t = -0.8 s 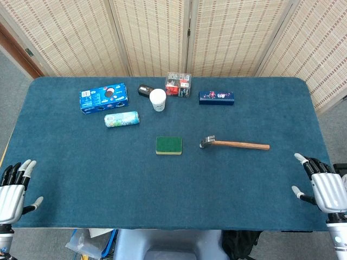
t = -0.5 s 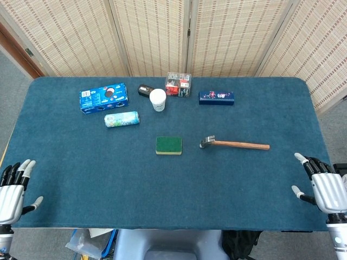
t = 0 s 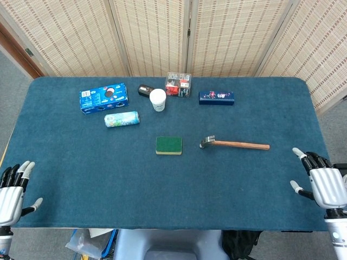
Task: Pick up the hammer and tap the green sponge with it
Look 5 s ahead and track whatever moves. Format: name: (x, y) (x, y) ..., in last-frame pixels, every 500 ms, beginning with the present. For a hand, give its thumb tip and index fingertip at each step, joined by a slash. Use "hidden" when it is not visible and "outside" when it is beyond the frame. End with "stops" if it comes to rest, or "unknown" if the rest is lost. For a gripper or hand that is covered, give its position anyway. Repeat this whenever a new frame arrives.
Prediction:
left robot hand: (41, 199)/(34, 163) (39, 201)/(30, 165) (35, 203)/(25, 167) (35, 205)/(24, 168) (34, 206)/(23, 170) (34, 206)/(23, 170) (34, 207)/(23, 171) (34, 207)/(23, 172) stops
right robot hand: (292, 181)/(294, 149) (269, 167)/(267, 139) (243, 153)/(238, 133) (228, 148)/(222, 131) (220, 149)/(214, 135) (219, 149)/(214, 136) (219, 149)/(214, 137) (218, 147)/(215, 138) (219, 145)/(215, 138) (220, 143)/(216, 135) (214, 143)/(210, 136)

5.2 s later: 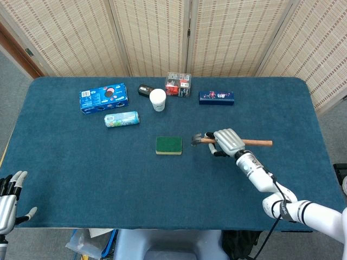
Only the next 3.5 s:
wooden-handled claw hammer: (230, 141) (217, 140) (211, 140) (210, 138) (208, 140) (216, 136) (226, 137) (223, 148)
right robot hand: (210, 144)/(205, 136) (197, 144)/(193, 136) (192, 143)/(187, 135) (191, 141)/(186, 133) (190, 143)/(185, 136) (197, 139)/(193, 131) (207, 139)/(204, 132) (221, 143)/(219, 114)

